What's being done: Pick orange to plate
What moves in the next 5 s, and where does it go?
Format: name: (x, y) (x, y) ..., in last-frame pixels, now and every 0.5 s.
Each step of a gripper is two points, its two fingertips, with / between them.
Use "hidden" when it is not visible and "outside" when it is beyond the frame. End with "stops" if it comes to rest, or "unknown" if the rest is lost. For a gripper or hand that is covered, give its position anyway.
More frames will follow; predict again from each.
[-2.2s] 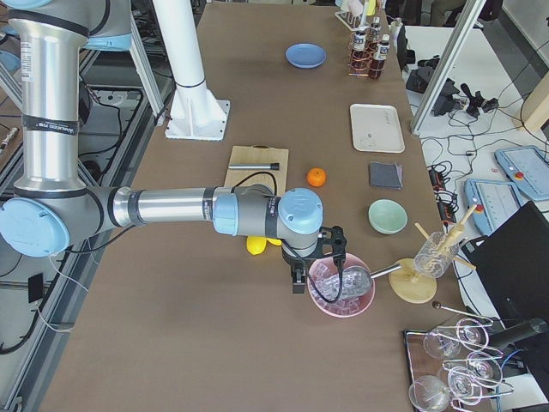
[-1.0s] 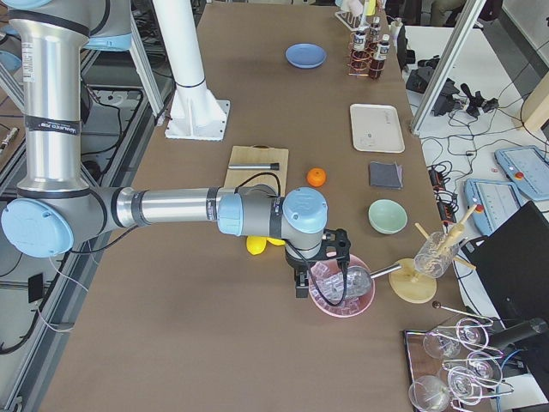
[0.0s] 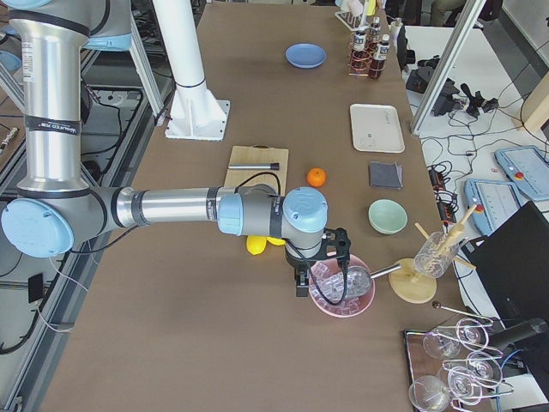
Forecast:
robot's left gripper: outside/(304, 3) outside/(304, 3) outside/(304, 3) outside/(304, 3) outside/(303, 3) outside/(303, 3) outside/(304, 3) outside/(304, 4) outside/(311, 3) outside/(314, 3) (322, 6)/(318, 13)
robot's right gripper: (300, 258)/(301, 290) (301, 257)/(302, 289) (301, 257)/(302, 289) (301, 257)/(302, 289) (301, 257)/(302, 289) (301, 257)/(302, 289) (301, 256)/(302, 288) (301, 256)/(303, 287) (302, 254)/(304, 285) (305, 243)/(307, 273) (320, 221)/(323, 250)

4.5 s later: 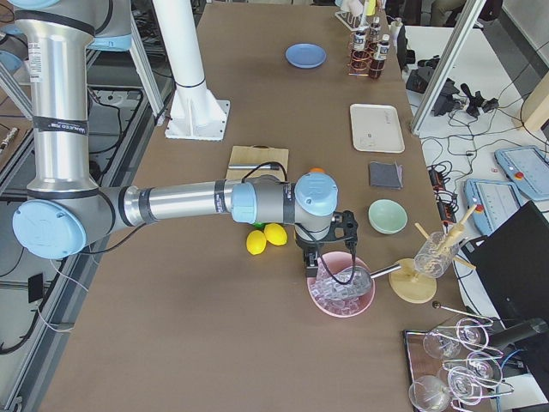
blue plate: (305, 55) (305, 55) (305, 55) (305, 55) (304, 54) (303, 53) (304, 55) (306, 57) (308, 55) (307, 60) (303, 77)
robot's left gripper: outside/(314, 3) (322, 8)/(318, 15) (317, 26)/(315, 32) (311, 37)/(308, 42) (307, 44)/(303, 49) (304, 50)/(302, 51) (305, 52)/(305, 52) (310, 52)/(309, 53) (311, 46)/(311, 46) (309, 50)/(309, 50) (305, 72)/(305, 72)
robot's right gripper: (306, 241)/(308, 272) (321, 220)/(325, 248) (331, 200)/(333, 226) (332, 187)/(333, 212) (331, 183)/(332, 208) (331, 183)/(331, 207) (331, 183)/(331, 207) (331, 183)/(331, 207) (331, 181)/(331, 205) (329, 174)/(330, 197) (329, 159)/(328, 179)

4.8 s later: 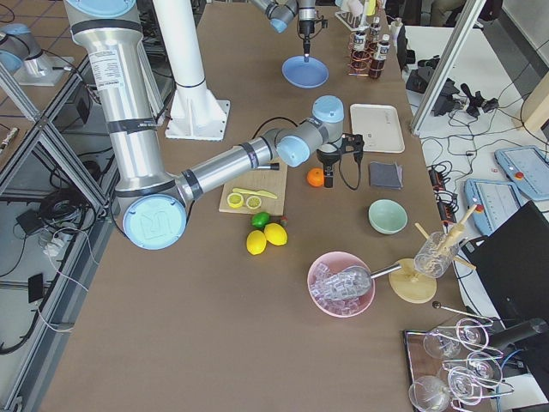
blue plate: (305, 71) (299, 87) (293, 103) (288, 116) (289, 118) stops
orange fruit: (316, 177) (316, 177) (316, 177) (316, 177) (316, 177) (316, 177) (316, 176) (316, 174) (317, 161) (317, 146) (310, 137)
robot's left gripper: (306, 63)/(306, 63) (303, 86)/(303, 86) (292, 103)/(292, 103) (289, 105)/(289, 106) (291, 100)/(292, 103) (292, 97)/(293, 100) (292, 97)/(293, 100) (293, 96)/(295, 100) (293, 96)/(295, 100) (302, 89)/(302, 93) (315, 68)/(312, 74)
robot's right gripper: (329, 165)/(329, 187) (326, 152)/(325, 171) (322, 153)/(321, 172) (319, 157)/(318, 176) (316, 159)/(315, 176) (319, 165)/(318, 182) (320, 170)/(319, 186) (316, 167)/(314, 183) (316, 164)/(315, 177) (316, 140)/(315, 154) (308, 120)/(306, 132)

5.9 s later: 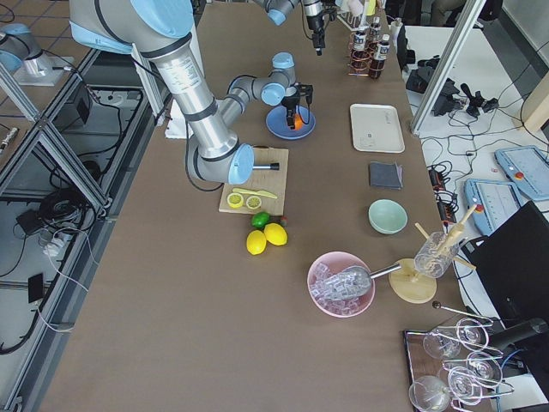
robot's left gripper: (323, 50)/(319, 57) (322, 49)/(320, 55) (322, 49)/(319, 55) (321, 39)/(317, 46) (327, 7)/(322, 16) outside outside stops
robot's right gripper: (294, 117)/(293, 128) (293, 116)/(292, 128) (294, 112)/(291, 126) (308, 123)/(306, 138) (319, 156)/(322, 174) (322, 210)/(328, 233) (308, 263)/(311, 293) (315, 259)/(317, 291) stops

